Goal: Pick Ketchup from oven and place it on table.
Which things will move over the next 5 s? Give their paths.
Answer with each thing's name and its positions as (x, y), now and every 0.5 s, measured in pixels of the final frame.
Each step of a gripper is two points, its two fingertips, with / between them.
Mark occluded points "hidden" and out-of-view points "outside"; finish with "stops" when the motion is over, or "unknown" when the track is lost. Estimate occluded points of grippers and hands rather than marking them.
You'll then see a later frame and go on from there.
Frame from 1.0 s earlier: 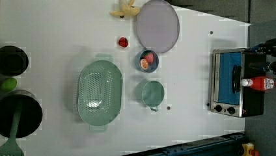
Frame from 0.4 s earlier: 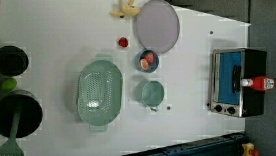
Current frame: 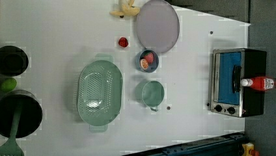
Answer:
red ketchup bottle: (259, 83) (259, 83) (259, 83) (259, 83) (259, 83) (260, 83) (270, 79) hidden (269, 62) (223, 75) (185, 86)
black robot gripper: outside outside outside (266, 74)/(265, 94) (265, 74)/(264, 94) (266, 76)/(265, 92) outside outside (267, 45)/(275, 57) (220, 62)/(231, 73) (180, 76)/(193, 88)

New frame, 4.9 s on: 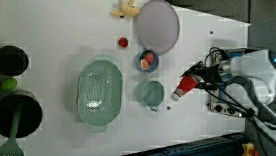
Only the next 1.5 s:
red ketchup bottle: (186, 86) (180, 86) (176, 85) (176, 85)
black robot gripper: (182, 76)/(195, 87) (177, 77)/(188, 89) (185, 74)/(194, 89) (231, 57)/(237, 79)

